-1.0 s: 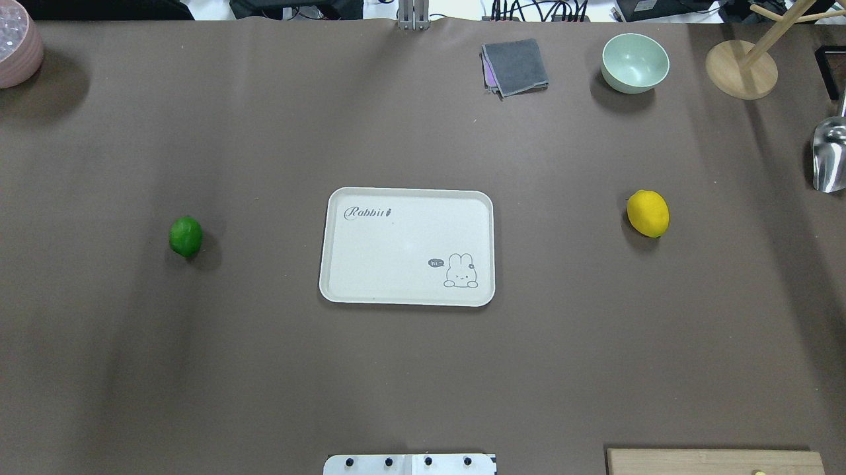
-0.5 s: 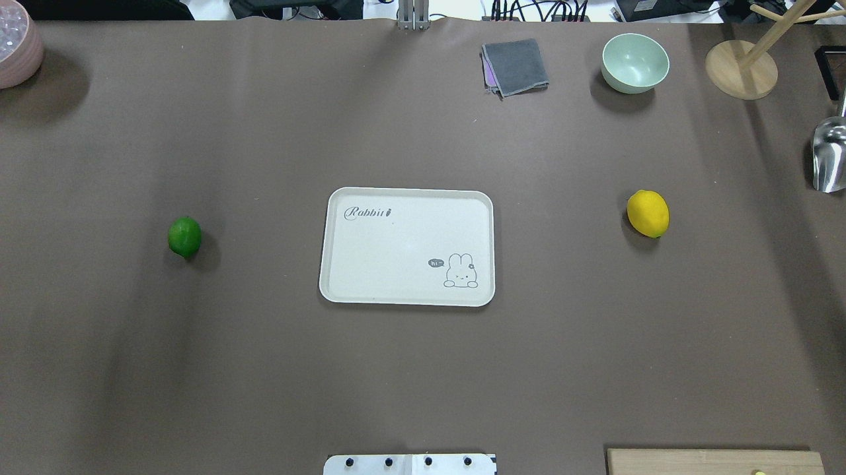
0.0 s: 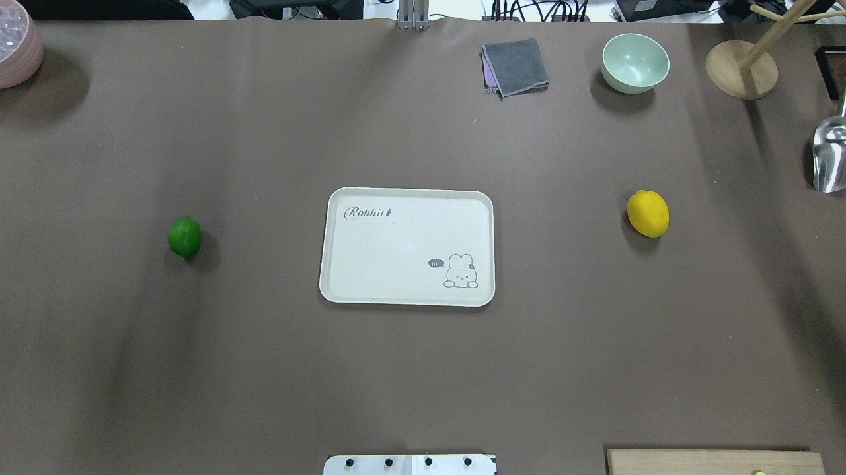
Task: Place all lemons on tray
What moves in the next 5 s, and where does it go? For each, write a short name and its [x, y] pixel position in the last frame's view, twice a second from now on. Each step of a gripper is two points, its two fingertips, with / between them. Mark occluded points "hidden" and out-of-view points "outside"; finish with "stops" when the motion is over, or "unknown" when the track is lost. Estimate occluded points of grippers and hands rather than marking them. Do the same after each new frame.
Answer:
green lime: [185, 237] [185, 237] [185, 237] [185, 237] [185, 237] [185, 237] [185, 237] [197, 233] [228, 221] [260, 209] [338, 226]
yellow lemon: [648, 214] [648, 214] [648, 214] [648, 214] [648, 214] [648, 214] [628, 202] [580, 192] [537, 205] [494, 217] [478, 231]
robot's left gripper: outside outside outside [46, 181]/[98, 173] [129, 210]/[178, 206] [148, 229]/[195, 226] [156, 238]/[203, 236] [167, 243]/[200, 242] [173, 239]/[197, 236] [222, 214]/[246, 212] [333, 228]/[356, 229]
robot's right gripper: outside [742, 175]/[792, 178] [664, 177]/[711, 177] [634, 191]/[678, 189] [631, 207]/[676, 204] [633, 213]/[668, 210] [619, 203]/[648, 201] [558, 183]/[583, 178] [496, 184]/[518, 175] [474, 214]/[498, 210] [467, 231]/[492, 229]

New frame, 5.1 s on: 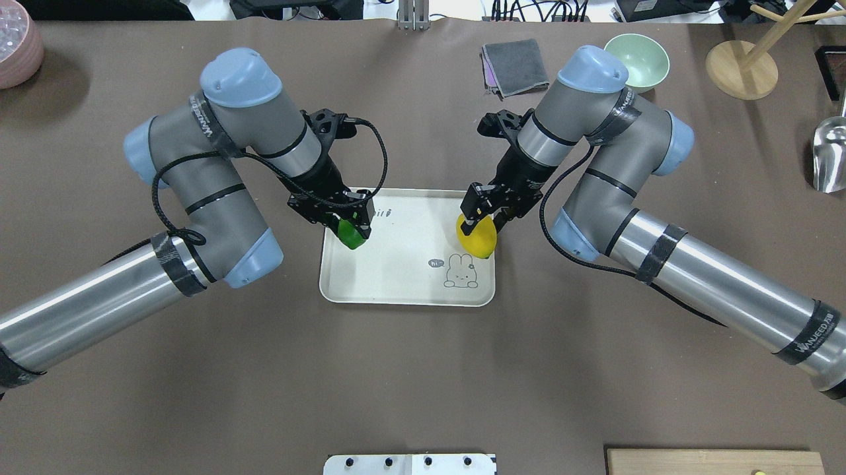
green lime: [352, 230] [366, 240] [403, 245] [369, 253] stops
robot's left gripper: [341, 232]/[364, 234] [358, 246]/[381, 247] [323, 225]/[367, 225] [229, 170]/[281, 164] [61, 120]/[128, 124] outside outside outside outside outside outside
robot's right gripper: [466, 232]/[491, 230] [463, 226]/[500, 224] [498, 187]/[534, 189] [585, 167]/[616, 171] [671, 187]/[703, 190] [757, 188]/[798, 185] outside outside outside outside outside

